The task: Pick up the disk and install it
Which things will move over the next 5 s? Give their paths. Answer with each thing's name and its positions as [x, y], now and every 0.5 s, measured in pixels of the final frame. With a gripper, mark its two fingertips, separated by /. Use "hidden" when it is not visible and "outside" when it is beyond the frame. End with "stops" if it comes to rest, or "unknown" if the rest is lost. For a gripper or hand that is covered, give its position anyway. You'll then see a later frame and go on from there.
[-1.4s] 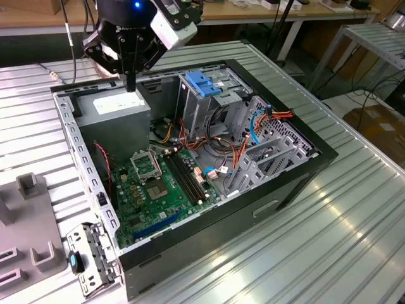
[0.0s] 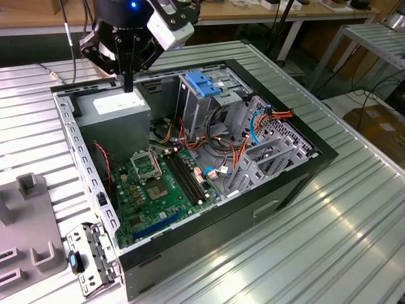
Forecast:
gripper: [131, 92]/[131, 92] [129, 92]/[129, 92] [128, 92]/[128, 92] [126, 93]/[126, 93] [126, 93]/[126, 93] [125, 93]/[125, 93] [124, 93]/[123, 93] [121, 94]/[121, 94] [119, 95]/[118, 95] [117, 95]/[116, 95] [115, 96]/[114, 96]

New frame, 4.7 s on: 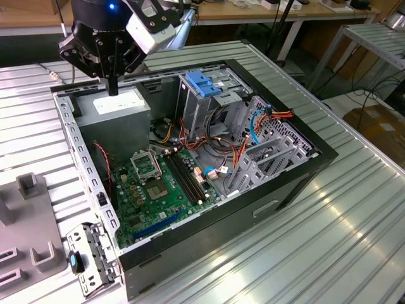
gripper: [116, 96]/[115, 96] [113, 96]/[113, 96] [109, 97]/[109, 98] [105, 99]/[105, 99] [101, 100]/[101, 100] [97, 101]/[97, 101] [93, 102]/[92, 102] [88, 103]/[87, 103] [84, 105]/[83, 105] [79, 106]/[79, 106] [76, 107]/[75, 107]

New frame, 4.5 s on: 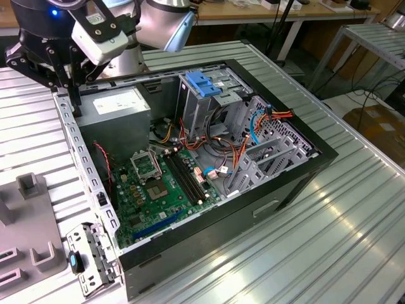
gripper: [79, 106]/[79, 106] [76, 107]/[75, 107] [71, 108]/[71, 108] [68, 109]/[67, 109] [62, 110]/[62, 110] [56, 112]/[56, 112] [50, 114]/[50, 114] [47, 115]/[46, 115] [42, 116]/[41, 116] [35, 117]/[34, 117] [28, 117]/[28, 117]

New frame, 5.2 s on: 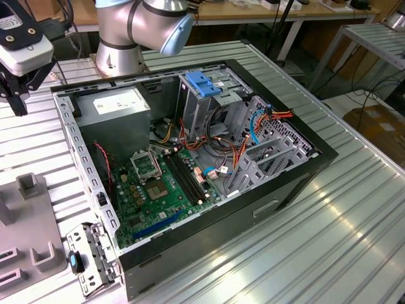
gripper: [26, 116]/[26, 116] [11, 117]/[10, 117] outside outside outside outside outside outside outside outside outside

